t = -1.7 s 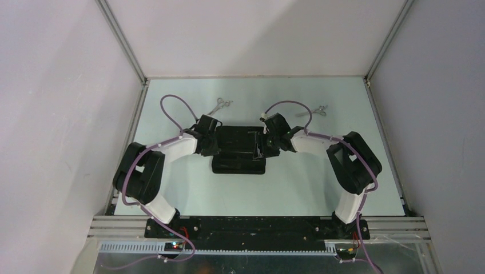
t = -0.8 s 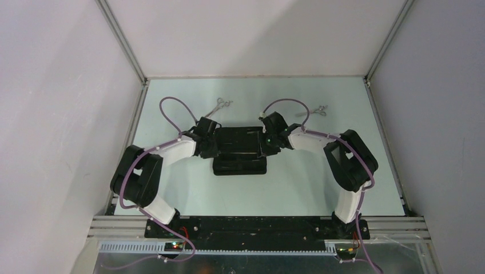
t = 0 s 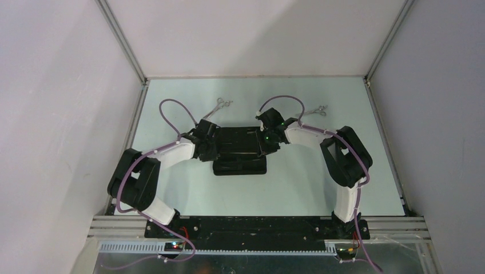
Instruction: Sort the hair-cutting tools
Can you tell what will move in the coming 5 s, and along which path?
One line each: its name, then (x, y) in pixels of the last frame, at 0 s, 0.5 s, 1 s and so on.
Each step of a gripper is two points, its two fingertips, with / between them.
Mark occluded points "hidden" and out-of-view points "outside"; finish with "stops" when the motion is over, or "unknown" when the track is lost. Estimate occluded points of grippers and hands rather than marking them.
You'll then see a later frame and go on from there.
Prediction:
robot's left gripper: (214, 159)/(215, 159) (215, 160)/(216, 160) (215, 162)/(216, 161) (214, 164)/(215, 164) (215, 166)/(216, 165) (215, 166)/(216, 165) (214, 166)/(215, 166) (211, 165)/(215, 165) (183, 146)/(204, 139) (155, 142)/(178, 133) (153, 141)/(175, 132)
robot's right gripper: (261, 155)/(264, 155) (260, 156)/(263, 155) (258, 156)/(261, 156) (256, 158)/(262, 157) (259, 157)/(266, 155) (253, 162)/(256, 160) (251, 158)/(254, 156) (250, 156)/(256, 150) (292, 114)/(308, 112) (299, 107)/(314, 109) (299, 112)/(312, 114)

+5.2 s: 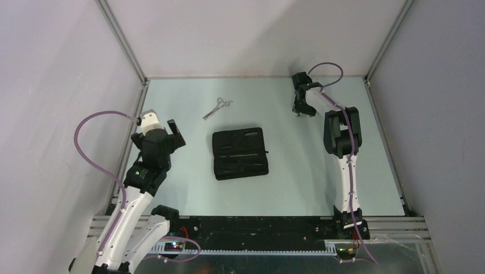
silver hair scissors: (313, 112) (314, 111) (311, 122) (293, 156) (286, 166) (285, 167) (286, 169) stops
robot's left gripper: (152, 141)/(175, 132) (151, 141)/(174, 132) (151, 141)/(174, 132) (152, 141)/(175, 133) (169, 141)/(191, 135) (198, 145)/(218, 141) (212, 148)/(231, 144) (206, 146)/(225, 143) (198, 146)/(219, 144) (192, 145)/(213, 143) (179, 146)/(202, 146)
robot's right gripper: (301, 114)/(312, 116) (310, 120)/(312, 121) (310, 131)/(310, 131) (293, 165)/(293, 165) (287, 177)/(287, 177) (285, 176)/(285, 176) (289, 182)/(290, 182) (287, 182)/(292, 183) (275, 182)/(283, 182) (288, 154)/(297, 153) (289, 158)/(297, 157)

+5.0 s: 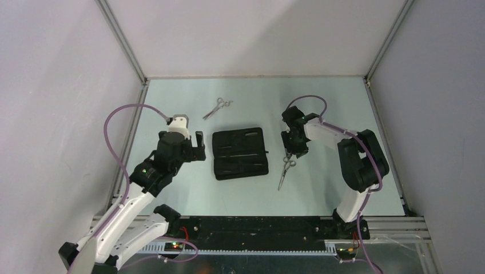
silver hair scissors: (286, 171) (286, 174) (285, 180) (284, 181) (284, 181) (283, 183) (283, 186) (302, 167) (309, 159) stops
robot's left gripper: (180, 145)/(203, 145) (175, 146)/(198, 145) (176, 145)/(199, 145) (175, 146)/(198, 145) (176, 146)/(198, 145) (177, 147)/(200, 146) (187, 151)/(208, 149) (221, 149)/(241, 153) (242, 161)/(254, 173) (251, 168)/(256, 176) (253, 181)/(253, 182)
robot's right gripper: (289, 158)/(297, 157) (293, 164)/(301, 163) (296, 178)/(304, 177) (283, 177)/(292, 172) (280, 182)/(284, 175) (278, 184)/(279, 181) (279, 186)/(279, 185) (298, 159)/(299, 158) (307, 155)/(308, 155) stops

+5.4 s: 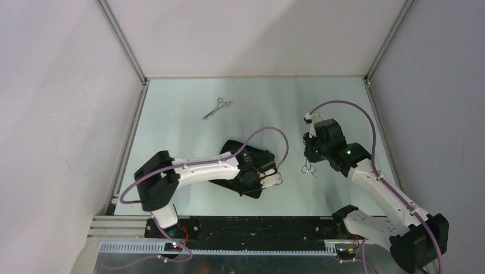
black zippered tool case: (242, 169) (242, 171) (241, 173) (241, 173) (243, 173) (249, 175) (252, 177) stops
silver hair scissors: (308, 157) (295, 161) (281, 164) (272, 169) (275, 177) (273, 176) (271, 176) (268, 174) stops
robot's left gripper: (242, 192)/(242, 193) (234, 186)/(241, 203) (211, 148)/(228, 149) (215, 154)/(224, 151) (222, 155)/(226, 154) (229, 156)/(232, 155) (234, 159)/(236, 158) stops
robot's right gripper: (307, 153)/(308, 153) (294, 161)/(295, 161) (279, 160)/(280, 159) (269, 168)/(270, 168) (274, 176)/(274, 175) (271, 173)/(272, 172) (268, 172)/(269, 172) (267, 171)/(268, 170) (263, 170)/(264, 169) (262, 169)/(264, 166) (272, 169)/(275, 166)

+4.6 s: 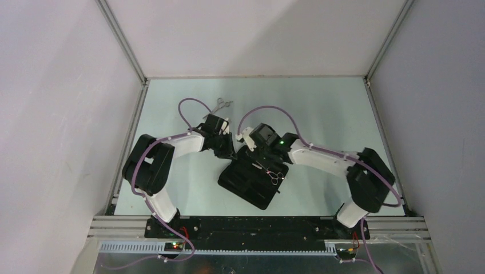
robot's left gripper: (235, 158)/(237, 158) (235, 158)/(237, 158) (235, 158)/(237, 158) (235, 159)/(237, 158) (234, 159)/(237, 159) (234, 159)/(236, 159) (232, 162)/(235, 162) (229, 169)/(234, 168) (208, 148)/(226, 144) (200, 110)/(216, 108) (201, 112)/(214, 112)
robot's right gripper: (262, 164)/(264, 161) (274, 172)/(277, 169) (275, 177)/(277, 174) (275, 177)/(276, 175) (272, 176)/(272, 176) (266, 172)/(266, 172) (264, 174)/(265, 171) (276, 161)/(282, 156) (289, 151)/(309, 147) stops

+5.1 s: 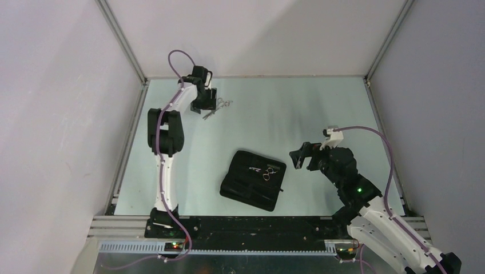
black zippered tool case: (253, 180) (253, 180) (253, 180) (253, 180) (253, 180) (257, 179) (263, 175) (269, 170) stops
silver hair scissors: (264, 172) (264, 172) (264, 172) (264, 172) (264, 172) (267, 170) (268, 165) (270, 160) stops
silver thinning shears: (217, 108) (218, 108) (216, 118) (215, 140) (216, 136) (216, 135) (216, 135) (216, 135) (215, 135) (217, 144) (217, 175)
robot's left gripper: (201, 113)/(214, 112) (207, 118)/(213, 117) (216, 131)/(216, 131) (215, 161)/(215, 161) (209, 169)/(222, 166) (200, 154)/(217, 150) (198, 144)/(214, 140) (202, 139)/(216, 136) (208, 145)/(216, 143) (216, 154)/(217, 154) (213, 188)/(222, 187)
robot's right gripper: (291, 152)/(311, 150) (293, 153)/(312, 152) (292, 155)/(311, 152) (280, 171)/(297, 168) (280, 174)/(294, 173) (288, 167)/(289, 167) (291, 147)/(292, 147) (289, 134)/(299, 130) (294, 140)/(307, 137) stops

